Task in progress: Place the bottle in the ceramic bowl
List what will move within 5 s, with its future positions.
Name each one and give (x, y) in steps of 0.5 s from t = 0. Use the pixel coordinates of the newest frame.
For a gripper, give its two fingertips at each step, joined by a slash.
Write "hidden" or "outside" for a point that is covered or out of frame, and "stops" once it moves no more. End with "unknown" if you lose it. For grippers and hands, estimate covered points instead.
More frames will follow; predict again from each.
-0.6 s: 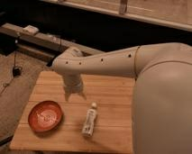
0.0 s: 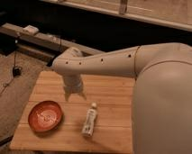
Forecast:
white plastic bottle: (90, 121) (90, 121) (90, 121) (90, 121) (90, 121) (90, 121) (90, 121) (90, 121) (90, 121) (90, 120) (90, 114)
robot's right gripper: (68, 102)/(87, 100) (68, 102)/(87, 100) (68, 102)/(87, 100) (68, 102)/(87, 100) (68, 102)/(87, 100) (76, 106)/(95, 105) (79, 113)/(97, 112) (80, 117)/(98, 116) (82, 119)/(99, 119) (85, 121)/(98, 121) (91, 116)/(93, 116)

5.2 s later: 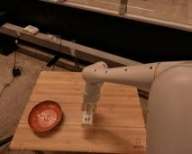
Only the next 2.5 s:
white plastic bottle: (89, 110) (70, 108) (58, 108) (50, 109) (46, 108) (45, 108)
robot's right gripper: (90, 112)/(91, 112) (74, 105)/(76, 105) (55, 108)/(56, 107) (49, 108)/(50, 108) (41, 109)/(49, 106) (33, 112)/(53, 103)

